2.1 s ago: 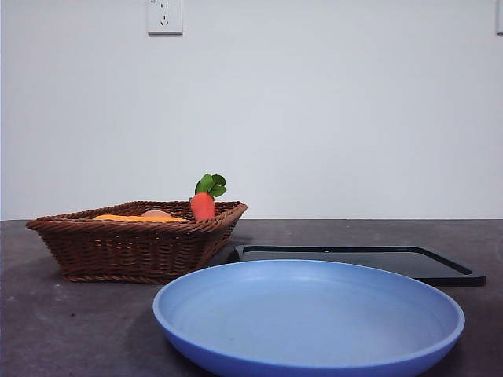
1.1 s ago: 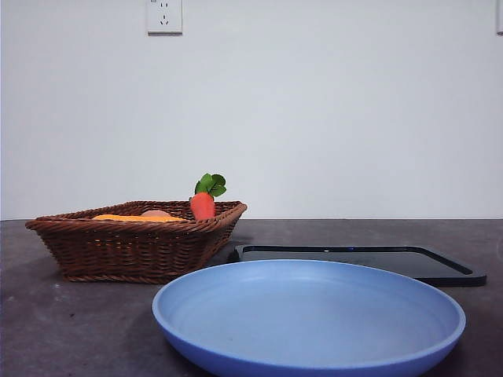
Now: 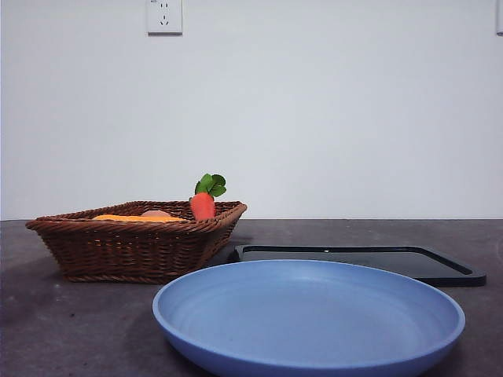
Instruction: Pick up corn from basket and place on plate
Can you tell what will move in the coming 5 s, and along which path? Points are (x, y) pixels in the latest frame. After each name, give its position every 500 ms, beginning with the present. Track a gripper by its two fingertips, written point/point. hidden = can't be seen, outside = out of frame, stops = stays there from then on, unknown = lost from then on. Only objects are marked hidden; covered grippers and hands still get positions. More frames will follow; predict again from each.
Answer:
blue plate: (309, 320) (309, 320) (309, 320) (309, 320) (314, 317) (333, 248) (371, 109) (395, 78) (395, 78) (395, 77) (352, 149)
orange corn cob: (139, 229) (139, 229) (139, 229) (139, 229) (139, 229) (139, 229) (139, 229) (138, 229) (136, 229) (126, 227) (182, 142)
left gripper: outside outside outside outside outside outside (74, 115)/(113, 98) (147, 197)/(174, 203) (164, 229)/(185, 234) (161, 231)/(179, 236) (205, 135)/(233, 133)
right gripper: outside outside (444, 150)/(480, 174) (398, 270)/(433, 289) (406, 286)/(423, 295) (424, 218)/(433, 224) (465, 92)/(472, 99) (499, 62)/(501, 69) (499, 61)/(501, 69) (498, 61)/(501, 69) (443, 138)/(449, 144)

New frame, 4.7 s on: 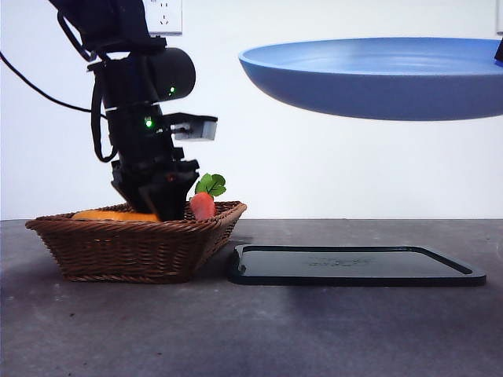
blue plate: (395, 78) (326, 191) (303, 171) (311, 175) (325, 186) (344, 217) (333, 242) (333, 248) stops
orange corn cob: (120, 225) (221, 92) (287, 136) (322, 149) (356, 169) (375, 207) (359, 235) (353, 241) (358, 242) stops
left gripper: (157, 229)/(174, 234) (236, 80)/(270, 73) (312, 129)/(347, 122) (319, 122)/(353, 102) (319, 88)/(352, 65) (304, 3)/(338, 0) (302, 4)/(335, 0) (298, 6)/(331, 0) (288, 10)/(320, 0) outside outside
right gripper: (498, 61)/(501, 69) (409, 184)/(416, 189) (385, 171)/(392, 176) (393, 175)/(400, 179) (405, 184)/(411, 188) (416, 211)/(423, 216) (398, 235)/(406, 240) (390, 234)/(415, 246) (414, 108)/(440, 126) (448, 58)/(494, 77) (436, 49)/(489, 24)

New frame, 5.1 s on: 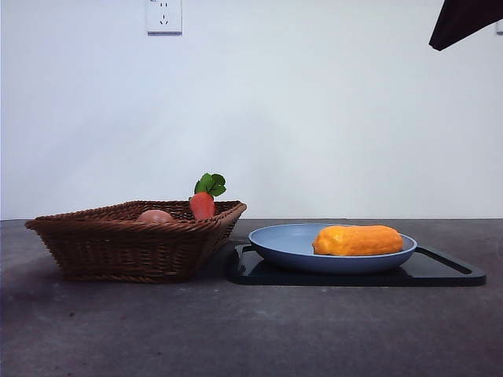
right gripper: (434, 48)/(487, 17) (412, 29)/(458, 1) (396, 6)/(441, 0) outside outside outside outside outside outside outside outside

